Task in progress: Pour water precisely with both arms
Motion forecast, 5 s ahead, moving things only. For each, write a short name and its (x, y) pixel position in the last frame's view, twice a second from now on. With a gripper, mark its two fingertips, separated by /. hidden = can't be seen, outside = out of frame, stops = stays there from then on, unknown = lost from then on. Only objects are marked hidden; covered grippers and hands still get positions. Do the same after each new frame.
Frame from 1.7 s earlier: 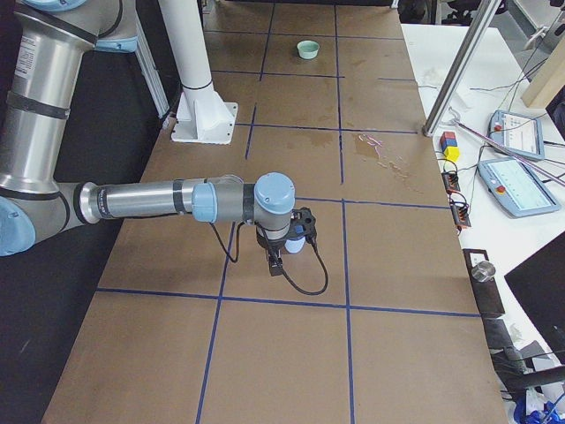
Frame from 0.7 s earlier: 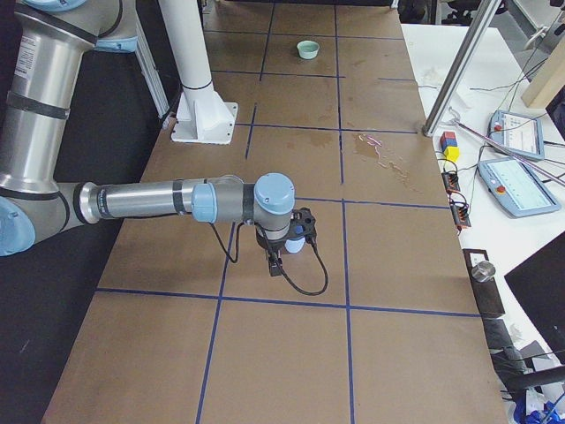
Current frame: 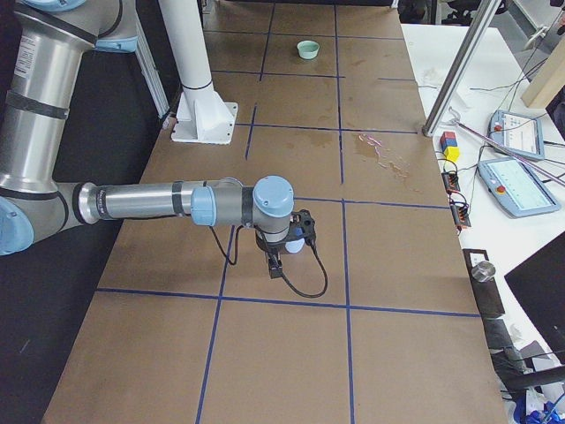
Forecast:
pale green bowl: (308, 49) (308, 49) (308, 49) (308, 49) (308, 49) (308, 49) (308, 49) (308, 49) (310, 57) (312, 65) (312, 79)
robot's left gripper: outside/(290, 3) outside/(290, 3) (299, 5)/(296, 11) (305, 24)/(305, 31) (302, 37)/(301, 44) (303, 43)/(303, 49) (303, 45)/(303, 51) (302, 49)/(302, 52) (303, 52)/(303, 52) (310, 60)/(310, 60) (306, 84)/(306, 84)

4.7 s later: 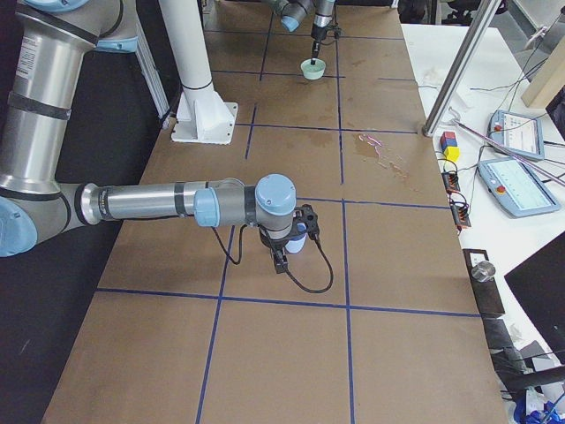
pale green bowl: (313, 69) (311, 87) (309, 105) (307, 123) stops
robot's left gripper: (310, 69)/(310, 69) (302, 96)/(302, 96) (303, 115)/(303, 116) (305, 122)/(305, 123) (306, 122)/(306, 123) (307, 115)/(308, 120) (309, 100)/(310, 107) (309, 81)/(309, 87) (306, 72)/(307, 77) (306, 68)/(307, 73) (307, 66)/(308, 71)
robot's right gripper: (271, 239)/(279, 267) (271, 236)/(279, 264) (271, 233)/(280, 261) (270, 234)/(279, 262) (272, 232)/(281, 259) (273, 227)/(282, 255) (276, 222)/(284, 249) (276, 213)/(281, 238) (276, 214)/(277, 239) (279, 214)/(278, 237) (282, 217)/(281, 239)

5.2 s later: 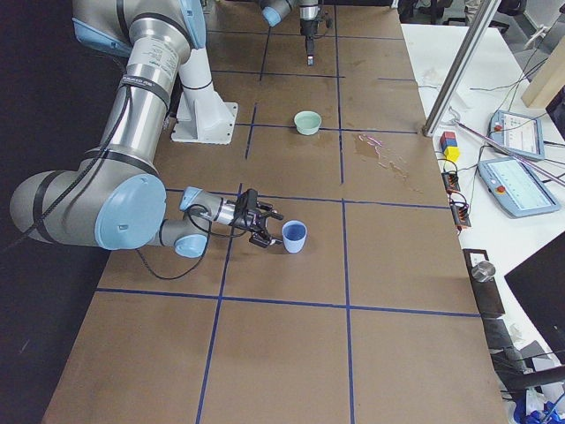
robot's right gripper: (283, 220)/(282, 242) (286, 222)/(284, 245) (288, 223)/(286, 245) (288, 224)/(287, 246) (288, 225)/(288, 247) (288, 229)/(288, 250) (291, 232)/(290, 253) (296, 227)/(295, 248) (298, 228)/(298, 249) (302, 228)/(301, 250) (304, 226)/(303, 247)

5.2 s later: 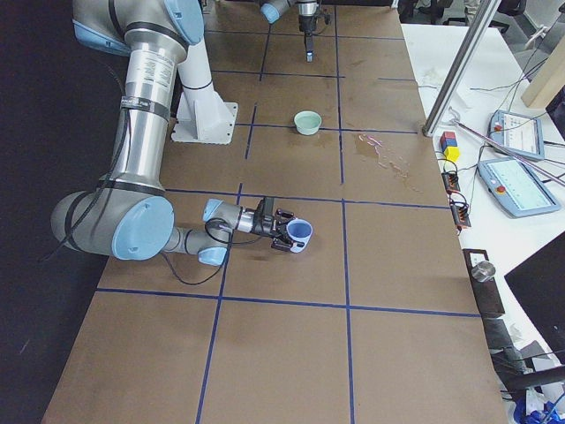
light blue cup: (298, 235) (303, 212) (308, 189) (312, 167) (313, 145) (314, 130) (313, 129) (313, 128) stops
robot's right gripper: (306, 227)/(305, 245) (304, 217)/(305, 235) (308, 192)/(312, 208) (317, 155)/(322, 169) (320, 130)/(324, 142) (316, 122)/(321, 133) (316, 120)/(321, 129) (316, 122)/(322, 125) (316, 122)/(322, 122) (315, 122)/(321, 118) (314, 124)/(320, 116)

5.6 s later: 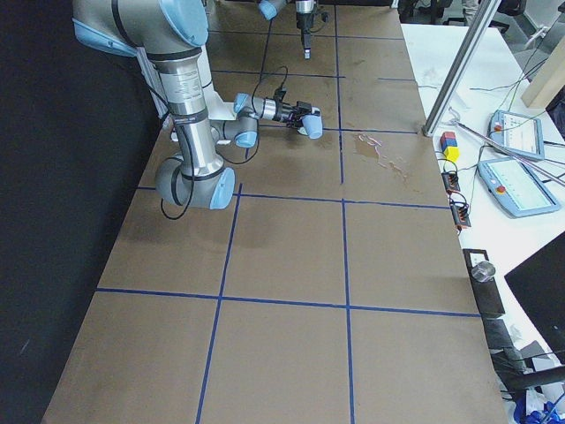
light blue cup: (313, 124) (312, 122) (312, 119) (312, 117) (312, 115) (312, 113) (312, 112) (312, 111) (308, 119) (305, 140) (303, 169)
robot's right gripper: (313, 126)/(320, 116) (311, 125)/(318, 114) (312, 123)/(319, 110) (313, 124)/(319, 109) (314, 122)/(319, 106) (312, 119)/(317, 103) (313, 114)/(318, 101) (314, 112)/(319, 105) (311, 114)/(316, 117) (309, 131)/(312, 139) (309, 155)/(310, 168)

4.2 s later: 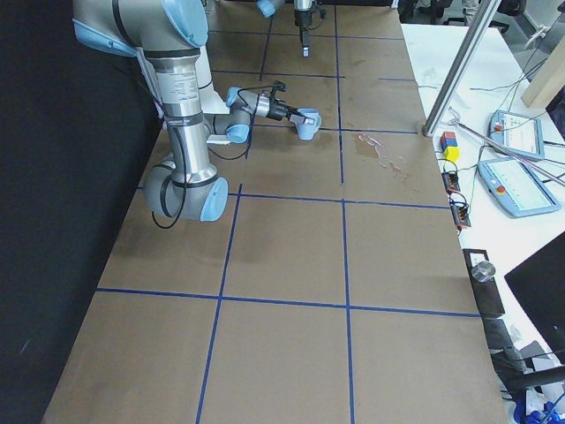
light blue cup: (306, 124) (304, 153) (302, 182) (302, 208) (307, 229) (308, 232) (309, 235) stops
robot's right gripper: (310, 121)/(314, 127) (309, 142)/(311, 152) (307, 167)/(308, 181) (307, 203)/(307, 220) (314, 221)/(313, 239) (315, 226)/(314, 244) (317, 229)/(315, 247) (315, 229)/(314, 251) (313, 232)/(312, 256) (315, 228)/(315, 252) (320, 221)/(321, 245)

